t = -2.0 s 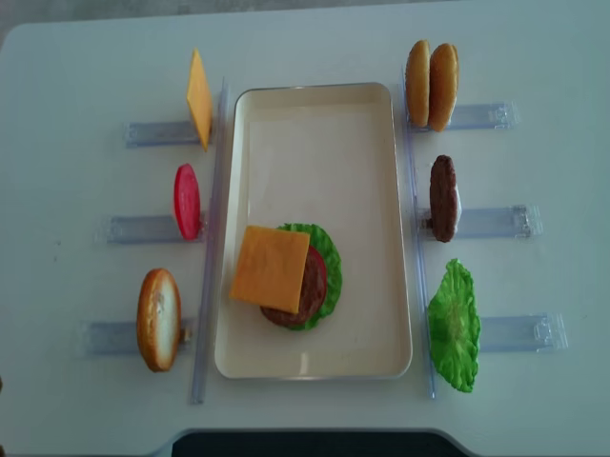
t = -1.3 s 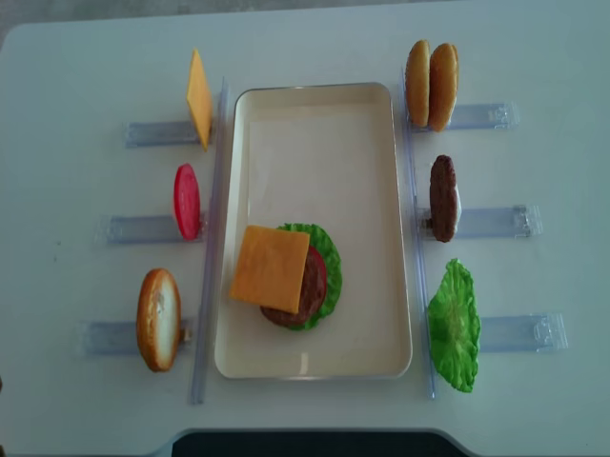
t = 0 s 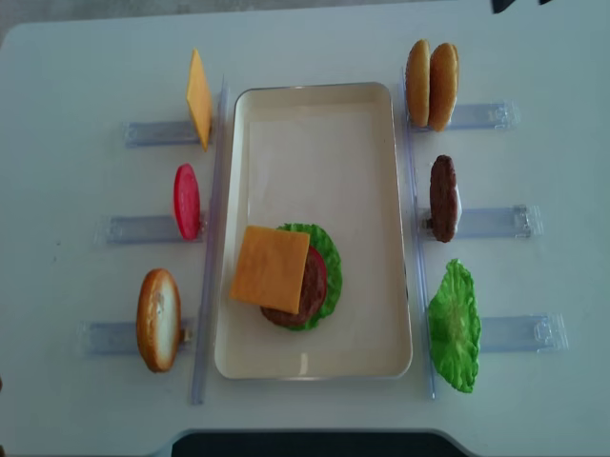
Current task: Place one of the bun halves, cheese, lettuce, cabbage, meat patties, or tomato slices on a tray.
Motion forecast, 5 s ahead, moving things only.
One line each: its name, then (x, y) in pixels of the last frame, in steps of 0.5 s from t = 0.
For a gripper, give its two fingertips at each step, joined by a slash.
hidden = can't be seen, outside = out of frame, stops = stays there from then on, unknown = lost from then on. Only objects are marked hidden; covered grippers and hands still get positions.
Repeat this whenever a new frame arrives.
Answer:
sesame top bun half: (418, 83) (418, 83) (418, 83) (418, 83) (418, 83) (418, 83) (418, 83) (418, 83) (419, 81) (427, 57) (460, 41)
black robot gripper: (496, 12)/(541, 4) (393, 22)/(438, 15) (406, 25)/(449, 28) (404, 48)/(446, 50) (402, 68)/(443, 69) (403, 74)/(440, 75) (406, 76)/(437, 75) (410, 77)/(434, 74) (411, 76)/(434, 73) (420, 47)/(442, 45) (452, 34)/(476, 33)

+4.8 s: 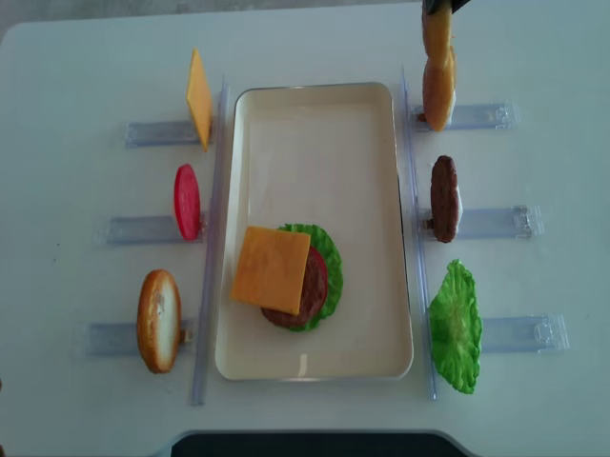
sesame top bun half: (437, 22) (486, 62) (530, 139) (501, 308) (310, 348) (310, 304) (308, 269) (301, 262) (295, 254) (290, 259) (284, 272)
black robot gripper: (428, 13)/(451, 12) (478, 56)/(502, 56) (524, 135)/(547, 138) (501, 308)/(517, 311) (320, 344)/(339, 345) (318, 297)/(336, 299) (315, 259)/(332, 263) (307, 252)/(324, 257) (299, 245)/(315, 250) (293, 250)/(310, 255) (286, 262)/(304, 267)

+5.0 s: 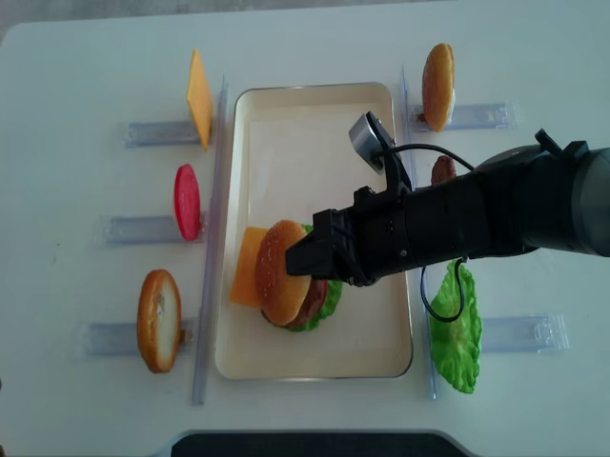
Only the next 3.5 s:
sesame top bun half: (284, 272) (285, 272) (290, 270) (297, 269) stops
black robot gripper: (286, 262)/(304, 267) (285, 260)/(307, 267) (290, 258)/(313, 267) (304, 255)/(324, 266) (342, 242)/(359, 256) (401, 220)/(416, 237) outside outside

